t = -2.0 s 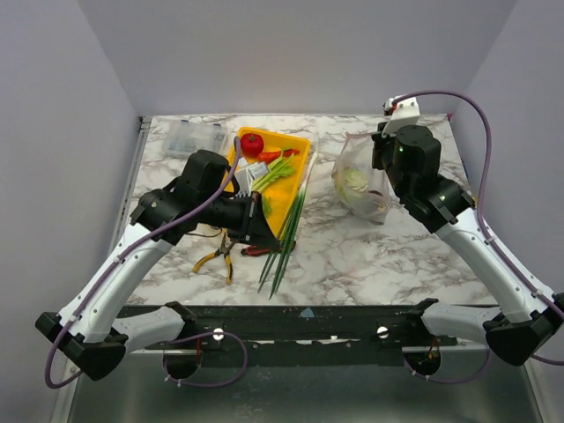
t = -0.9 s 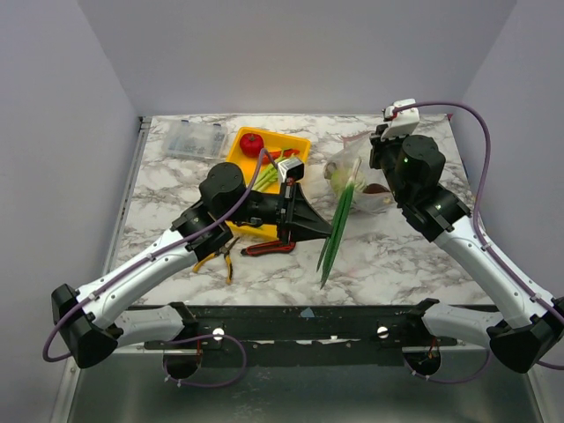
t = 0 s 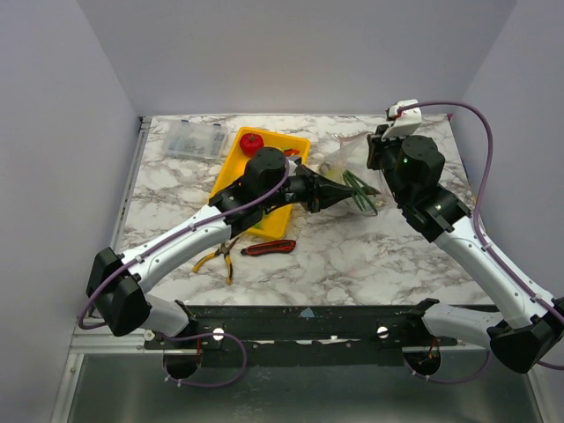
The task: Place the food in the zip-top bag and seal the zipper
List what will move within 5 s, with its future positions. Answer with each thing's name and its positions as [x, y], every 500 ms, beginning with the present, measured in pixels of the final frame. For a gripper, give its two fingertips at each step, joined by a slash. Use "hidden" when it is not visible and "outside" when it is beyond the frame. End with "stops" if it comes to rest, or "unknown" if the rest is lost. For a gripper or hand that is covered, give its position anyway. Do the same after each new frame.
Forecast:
clear zip-top bag: [355, 175] [354, 180] [354, 179] [350, 186] [358, 184] [353, 191] [345, 203] [352, 187] [343, 210] [339, 215] [337, 226]
bunch of green onions: [357, 188] [355, 173] [359, 184] [351, 188] [352, 187] [343, 192] [337, 203] [343, 189] [341, 209] [337, 216] [335, 224]
pale green cabbage: [340, 181] [344, 188] [341, 190] [335, 195] [351, 191] [338, 201] [333, 216] [344, 192] [333, 221] [329, 222] [323, 228]
dark purple vegetable: [370, 191] [364, 199] [366, 200] [360, 210] [367, 212] [362, 221] [352, 234] [357, 220] [351, 239] [348, 244] [342, 250]
robot's left gripper: [355, 190]/[355, 190] [348, 168]/[348, 168] [323, 177]/[332, 151] [310, 182]/[327, 174] [337, 179]/[337, 179] [332, 191]/[332, 191] [327, 175]/[327, 175] [333, 176]/[333, 176] [332, 200]/[332, 200] [333, 196]/[333, 196] [335, 190]/[335, 190]
robot's right gripper: [371, 134]/[371, 134] [366, 140]/[366, 140] [364, 134]/[364, 134] [364, 142]/[364, 142] [372, 138]/[372, 138] [365, 163]/[365, 163] [378, 149]/[378, 149] [371, 138]/[371, 138] [366, 163]/[376, 163] [339, 168]/[353, 165] [340, 192]/[357, 188]

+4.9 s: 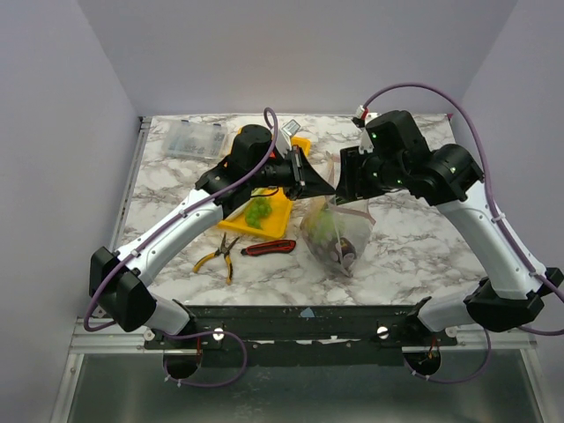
clear zip-top bag: [337, 226] [338, 229] [338, 232] [333, 236] [332, 236] [334, 226] [340, 215] [348, 204] [342, 213] [340, 203] [346, 200]
bunch of green onions: [335, 224] [336, 225] [335, 223] [328, 223] [328, 223] [337, 208] [345, 192] [350, 176] [330, 200] [336, 188] [343, 181]
pale green cabbage: [323, 228] [323, 226] [323, 226] [321, 229] [321, 229] [320, 229] [324, 224] [335, 216] [336, 212] [332, 212] [340, 212]
dark purple vegetable: [342, 250] [343, 251] [342, 252] [331, 255] [330, 256] [332, 256] [340, 250] [354, 238] [346, 238] [340, 238] [348, 238]
robot's left gripper: [335, 190]/[335, 190] [338, 194]/[338, 194] [339, 195]/[339, 195] [335, 202]/[335, 202] [335, 200]/[335, 200] [330, 200]/[330, 200] [330, 199]/[330, 199] [334, 192]/[334, 192] [320, 207]/[320, 207] [322, 172]/[322, 172] [324, 177]/[324, 177]
robot's right gripper: [337, 192]/[354, 188] [335, 192]/[353, 182] [340, 198]/[359, 186] [344, 212]/[355, 202] [338, 207]/[338, 207] [330, 192]/[345, 190] [361, 202]/[378, 208] [368, 185]/[368, 185] [362, 209]/[362, 209] [368, 169]/[368, 169] [372, 173]/[372, 173]

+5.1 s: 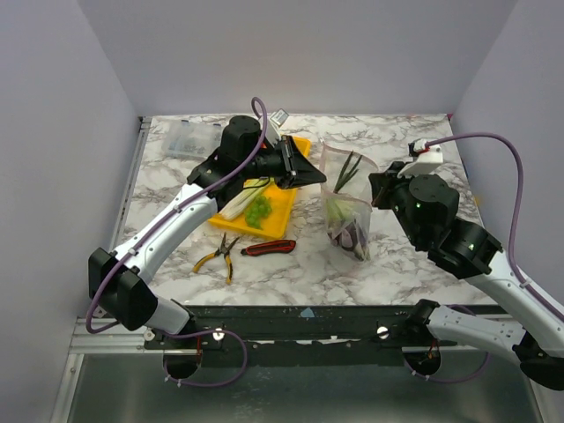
clear zip-top bag: [348, 200] [354, 203] [358, 204] [358, 205] [360, 206] [362, 210] [361, 210] [360, 211] [359, 214] stops
bunch of green onions: [344, 181] [334, 189] [336, 193] [335, 195] [336, 197] [338, 205] stops
bunch of green grapes: [258, 211] [258, 211] [258, 211] [258, 211] [258, 211] [258, 211] [258, 211] [263, 207] [284, 189] [294, 188] [300, 189]
pale green cabbage: [342, 212] [348, 209] [353, 211] [354, 212] [355, 212] [356, 215] [355, 215] [355, 215] stops
dark purple vegetable: [351, 238] [363, 237] [371, 238] [374, 236] [374, 236] [377, 236] [374, 235] [373, 235] [374, 240] stops
robot's left gripper: [324, 178]/[325, 177] [292, 185]/[307, 181] [261, 210]/[279, 211] [282, 180]/[301, 188] [246, 187]/[270, 187] [249, 214]/[267, 215] [244, 220]/[264, 223] [254, 219]/[255, 219] [271, 193]/[273, 193] [292, 198]/[293, 199] [287, 192]/[289, 192]
robot's right gripper: [373, 173]/[373, 173] [377, 172]/[377, 172] [380, 172]/[380, 172] [366, 177]/[366, 177] [381, 176]/[381, 176] [381, 178]/[381, 178] [381, 180]/[381, 180] [382, 181]/[382, 181] [375, 184]/[375, 184] stops

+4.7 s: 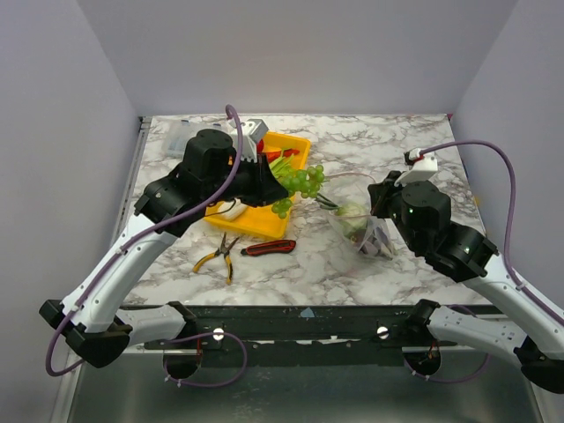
clear zip-top bag: [360, 216] [360, 216] [358, 216] [355, 220] [356, 226] [357, 229] [357, 228] [357, 228] [335, 217] [322, 206] [357, 211]
bunch of green onions: [334, 206] [334, 206] [337, 209] [340, 213] [340, 217] [337, 219] [335, 221] [336, 222] [326, 211] [320, 194] [342, 206]
bunch of green grapes: [298, 188] [302, 190] [323, 195] [339, 198] [339, 200] [334, 205] [333, 209] [336, 210] [328, 214] [330, 217] [362, 217]
pale green cabbage: [352, 218] [352, 218] [351, 218] [349, 220] [350, 225] [352, 231] [353, 234] [354, 234] [322, 223] [299, 213] [346, 220]
dark purple vegetable: [372, 241] [372, 241] [371, 241] [366, 244] [360, 249] [363, 250] [367, 251] [368, 251] [321, 228] [298, 215] [367, 234]
robot's left gripper: [286, 192]/[288, 192] [290, 195]/[292, 195] [317, 202]/[318, 202] [334, 197]/[335, 196] [335, 206]/[336, 205] [304, 198]/[324, 198] [287, 199]/[299, 198] [317, 200]/[322, 200] [323, 180]/[323, 180] [323, 182]/[323, 182] [322, 174]/[328, 173]
robot's right gripper: [371, 185]/[371, 185] [370, 184]/[370, 184] [364, 186]/[364, 186] [356, 195]/[356, 195] [356, 196]/[356, 196] [361, 195]/[361, 195] [363, 197]/[363, 197] [363, 197]/[363, 197] [371, 188]/[371, 188] [369, 186]/[369, 186] [387, 179]/[387, 179]

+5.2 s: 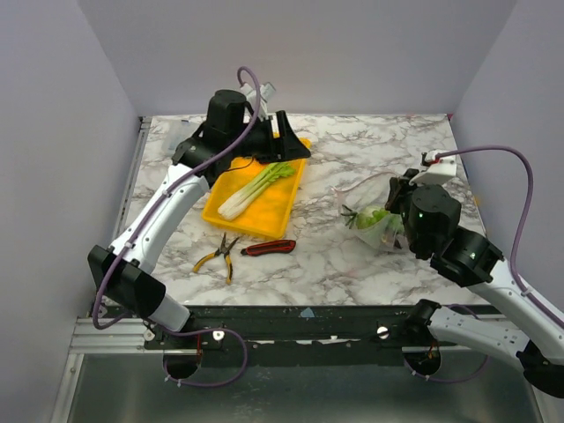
clear zip-top bag: [375, 215] [363, 210] [362, 209] [362, 207] [365, 204] [368, 202] [376, 203] [375, 205] [372, 204] [367, 206] [363, 210]
bunch of green onions: [355, 218] [339, 201] [340, 218] [337, 207] [339, 204] [342, 201] [350, 202] [348, 204] [345, 205] [341, 208] [339, 212]
bunch of green grapes: [377, 219] [368, 220] [364, 214] [360, 211] [362, 209] [365, 206] [373, 207] [370, 208] [367, 208] [363, 211] [359, 215]
red-orange carrot: hidden [277, 155] [277, 155] [276, 156] [275, 157] [276, 163] [284, 182] [288, 187] [289, 187] [282, 176] [284, 188]
yellow tray: [258, 182] [258, 182] [258, 182] [258, 182] [258, 182] [259, 185] [260, 198] [261, 204] stops
celery stalk: [256, 188] [256, 188] [256, 188] [257, 188] [258, 190] [260, 195] [262, 208] [263, 213] stops
red tomato: hidden [252, 146] [252, 146] hidden hidden hidden [266, 160] hidden hidden hidden [265, 160]
yellow-handled pliers: [219, 258] [219, 258] [219, 258] [219, 258] [219, 258] [217, 260] [211, 269] stops
red and black utility knife: [269, 248] [269, 248] [269, 248] [269, 248] [269, 248] [267, 251] [258, 266] [255, 272] stops
pale green cabbage: [370, 224] [355, 220] [351, 214] [350, 213] [353, 211] [357, 208] [366, 210] [363, 211] [360, 211] [356, 215] [352, 219]
dark purple vegetable: [397, 238] [367, 238] [376, 232] [371, 233] [374, 231] [378, 229] [389, 231] [386, 232] [385, 232] [381, 234] [377, 237]
robot's left gripper: [292, 154]/[309, 152] [253, 144]/[274, 141] [251, 154]/[263, 142] [255, 165]/[264, 150] [259, 168]/[269, 153] [276, 185]/[292, 173] [276, 211]/[295, 202] [272, 176]/[293, 175] [272, 193]/[290, 194] [274, 187]/[282, 188] [270, 199]/[279, 202]
robot's right gripper: [393, 177]/[393, 177] [390, 172]/[390, 172] [383, 171]/[383, 171] [384, 170]/[384, 170] [387, 165]/[387, 165] [396, 162]/[396, 162] [404, 162]/[404, 162] [401, 162]/[401, 162] [395, 162]/[395, 162] [393, 165]/[393, 165] [385, 172]/[385, 172]

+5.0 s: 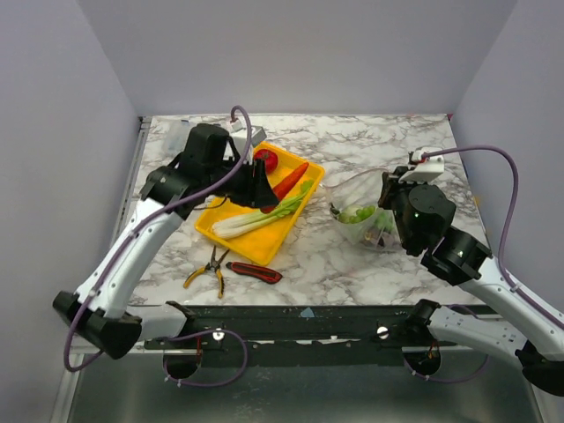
clear zip-top bag: [363, 210] [356, 212] [354, 218] [354, 218] [345, 217] [351, 220] [358, 216] [363, 218] [360, 216] [356, 214] [355, 214]
bunch of green onions: [339, 212] [332, 217] hidden hidden hidden [328, 220] [344, 215] [347, 224] [341, 222] [335, 218] [335, 218]
bunch of green grapes: [359, 215] [348, 215] [339, 218] [339, 217] [336, 221] [350, 224] [369, 219] [372, 220] [368, 219] [363, 217] [362, 218]
red-orange carrot: [284, 188] [308, 219] [321, 216] [322, 210] [326, 208] [343, 223] [360, 221] [364, 230] [360, 230] stops
pale green cabbage: [352, 219] [345, 221] [342, 225] [340, 225] [334, 226] [340, 219] [349, 219] [353, 218] [350, 217] stops
dark purple vegetable: [377, 237] [368, 237] [363, 240] [362, 238] [355, 242] [360, 242] [368, 238] [375, 242] [372, 241] stops
robot's left gripper: [270, 198]/[278, 200] [288, 223]/[296, 230] [302, 218]/[310, 225] [305, 207]/[314, 217] [292, 178]/[315, 198] [253, 177]/[280, 187] [248, 187]/[269, 184] [251, 189]/[271, 183] [244, 172]/[267, 159] [254, 170]/[266, 147] [261, 163]/[265, 154]
robot's right gripper: [385, 171]/[385, 171] [361, 175]/[361, 175] [344, 182]/[344, 182] [335, 184]/[335, 184] [349, 181]/[349, 181] [373, 188]/[373, 188] [397, 183]/[397, 183] [394, 188]/[394, 188] [381, 183]/[381, 183] stops

